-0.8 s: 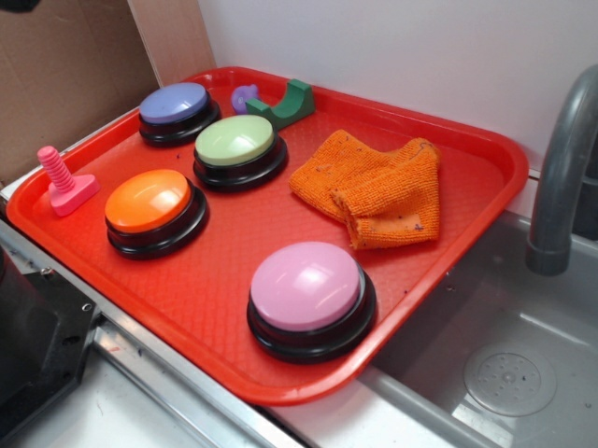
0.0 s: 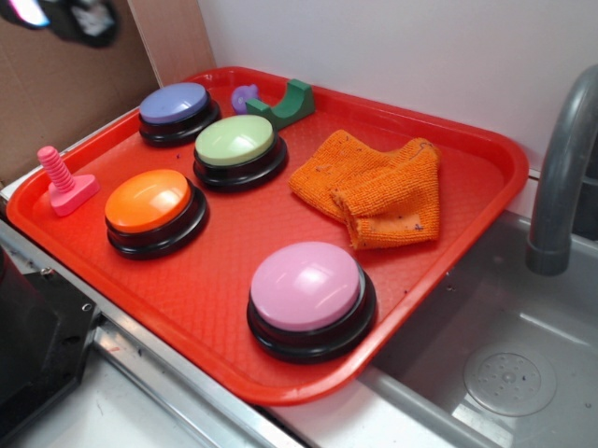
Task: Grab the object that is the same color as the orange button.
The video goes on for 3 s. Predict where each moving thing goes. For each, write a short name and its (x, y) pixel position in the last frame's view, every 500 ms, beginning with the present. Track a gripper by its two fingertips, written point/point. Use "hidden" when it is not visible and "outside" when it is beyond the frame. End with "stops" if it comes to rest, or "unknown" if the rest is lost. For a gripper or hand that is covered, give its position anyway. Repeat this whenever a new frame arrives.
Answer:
robot's right gripper: (60, 34)/(110, 48) (221, 99)/(279, 116) (283, 153)/(339, 175) (327, 181)/(376, 200) (338, 179)/(376, 194) (342, 183)/(364, 193) (318, 164)/(333, 171)

